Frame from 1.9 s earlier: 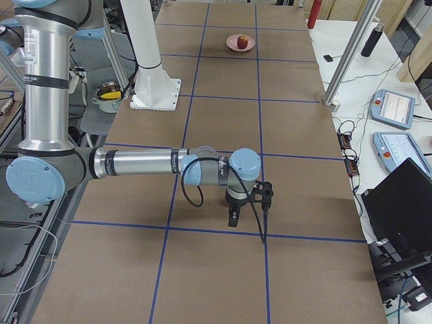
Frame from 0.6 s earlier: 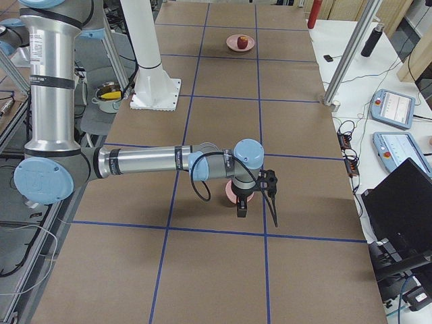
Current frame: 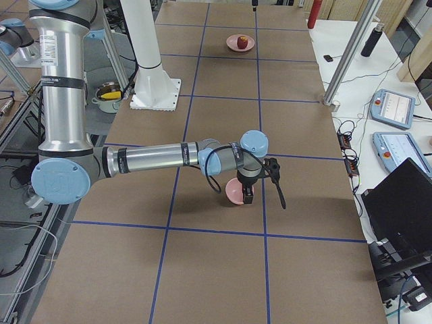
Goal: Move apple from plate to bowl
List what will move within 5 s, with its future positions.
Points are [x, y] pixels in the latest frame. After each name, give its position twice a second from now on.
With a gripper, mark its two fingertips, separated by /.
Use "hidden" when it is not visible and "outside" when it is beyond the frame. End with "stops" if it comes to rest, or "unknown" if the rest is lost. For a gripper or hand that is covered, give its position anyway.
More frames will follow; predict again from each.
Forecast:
pink bowl: [239, 192] [239, 192] [239, 189] [239, 181] [242, 167] [246, 149] [250, 132] [253, 117] [255, 104] [255, 97] [255, 92]
robot's left gripper: [256, 4]/[255, 9] [257, 12]/[255, 17] [258, 12]/[256, 17] [258, 13]/[257, 18] [255, 19]/[254, 24] [252, 26]/[251, 32] [247, 32]/[247, 38] [246, 33]/[245, 39] [244, 36]/[243, 42] [243, 38]/[242, 44] [244, 35]/[243, 40]
robot's right gripper: [243, 180]/[246, 200] [248, 187]/[254, 206] [244, 190]/[250, 208] [241, 192]/[242, 194] [246, 179]/[246, 180] [254, 154]/[254, 155] [257, 141]/[257, 142] [258, 125]/[258, 125] [257, 115]/[257, 116] [255, 107]/[255, 108] [251, 102]/[251, 103]

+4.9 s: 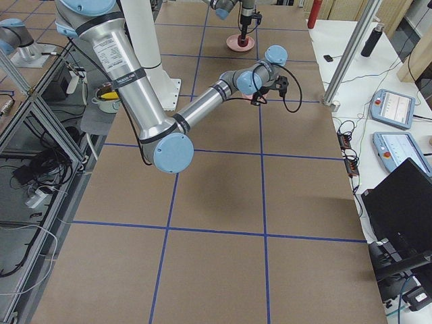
red apple: [243, 41] [246, 40] [250, 38] [248, 43] [245, 48] [244, 52] [245, 59] [249, 70] [253, 80] [252, 87] [252, 88]
robot's left gripper: [243, 36]/[242, 42] [247, 32]/[246, 38] [250, 33]/[250, 39] [247, 38]/[248, 44] [245, 43]/[245, 49] [243, 46]/[243, 52] [242, 55]/[244, 61] [250, 69]/[252, 75] [252, 78]/[255, 85] [251, 83]/[253, 91] [251, 83]/[254, 91]
robot's right gripper: [253, 103]/[253, 103] [249, 103]/[249, 103] [255, 100]/[255, 100] [255, 96]/[256, 97] [253, 97]/[253, 98] [257, 94]/[257, 100] [264, 97]/[265, 110] [266, 114]/[269, 128] [265, 125]/[267, 139] [267, 128]/[268, 143] [266, 128]/[267, 143]

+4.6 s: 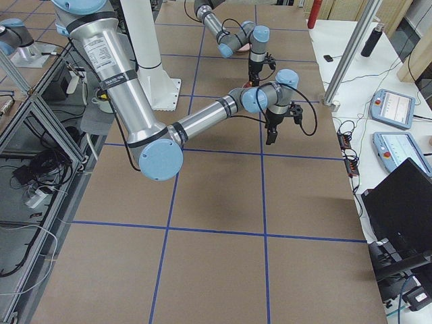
robot's left gripper: [251, 83]/[253, 91] [251, 83]/[255, 91] [256, 72]/[258, 80] [261, 47]/[260, 54] [262, 19]/[260, 26] outside outside outside outside stops
robot's right gripper: [267, 128]/[268, 143] [266, 128]/[268, 144] [268, 140]/[269, 157] [261, 166]/[264, 183] [251, 180]/[253, 198] [244, 194]/[245, 214] [239, 201]/[239, 223] [233, 204]/[232, 227] stops

